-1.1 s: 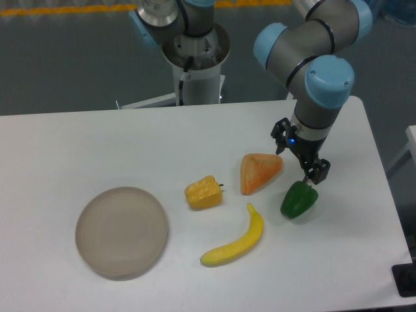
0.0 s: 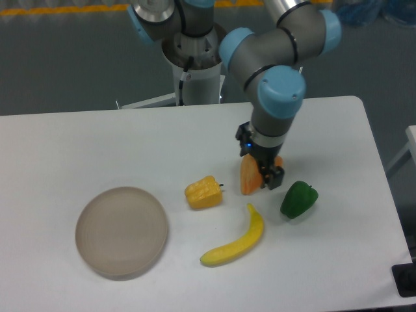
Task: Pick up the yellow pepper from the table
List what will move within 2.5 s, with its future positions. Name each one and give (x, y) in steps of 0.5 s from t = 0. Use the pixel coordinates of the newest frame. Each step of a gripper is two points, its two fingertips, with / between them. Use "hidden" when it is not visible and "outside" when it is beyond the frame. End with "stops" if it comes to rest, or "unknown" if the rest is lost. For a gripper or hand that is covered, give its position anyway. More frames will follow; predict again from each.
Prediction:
yellow pepper: (204, 193) (204, 193) (204, 193) (206, 193) (217, 191) (252, 177)
gripper: (268, 184)/(248, 155) (220, 194)/(203, 166) (212, 202)/(195, 175) (211, 206)/(195, 181) (213, 199)/(208, 191) (259, 181)/(253, 176)

